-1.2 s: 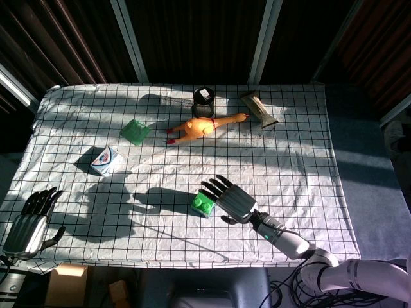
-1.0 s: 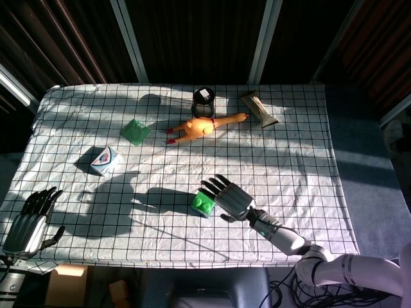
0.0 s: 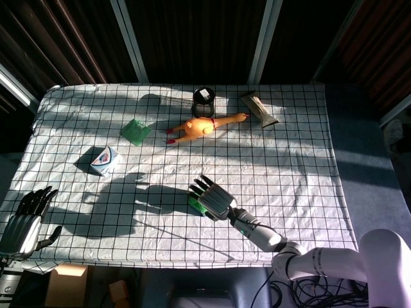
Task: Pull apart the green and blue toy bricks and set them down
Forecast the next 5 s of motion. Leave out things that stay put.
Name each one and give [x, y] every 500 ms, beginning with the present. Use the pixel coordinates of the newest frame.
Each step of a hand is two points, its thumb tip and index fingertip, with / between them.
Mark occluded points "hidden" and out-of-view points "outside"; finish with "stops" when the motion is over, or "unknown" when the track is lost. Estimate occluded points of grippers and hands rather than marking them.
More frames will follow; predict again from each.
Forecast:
green toy brick: [200, 203] [197, 202] [192, 200] [175, 191] [158, 193] [149, 194] [150, 192] [163, 181] [196, 166] [236, 173] [238, 187]
blue toy brick: [200, 207] [193, 206] [184, 203] [164, 195] [146, 197] [138, 199] [135, 195] [128, 189] [122, 190] [125, 203] [135, 205]
left robot hand: [60, 227]/[57, 190] [70, 225]/[66, 188] [82, 223]/[78, 185] [119, 219]/[120, 183] [139, 216]/[141, 178] [143, 213]/[143, 176] [139, 208]/[138, 178] [130, 202]/[129, 175] [121, 203]/[119, 176] [120, 216]/[122, 190] [123, 217]/[126, 189]
right robot hand: [206, 214]/[189, 193] [202, 212]/[185, 191] [196, 210]/[180, 188] [180, 203]/[166, 176] [162, 204]/[149, 177] [154, 206]/[140, 179] [156, 204]/[143, 177] [170, 193]/[159, 166] [202, 178]/[193, 151] [239, 183]/[232, 161] [245, 198]/[234, 173]

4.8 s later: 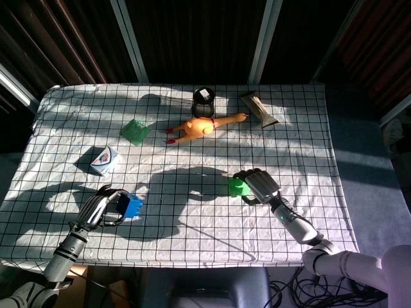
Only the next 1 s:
blue toy brick: [130, 205] [143, 205] [150, 209]
left robot hand: [125, 217]/[128, 193] [121, 216]/[125, 184] [70, 222]/[70, 189]
right robot hand: [243, 196]/[233, 176] [248, 201]/[236, 168] [319, 205]/[316, 165]

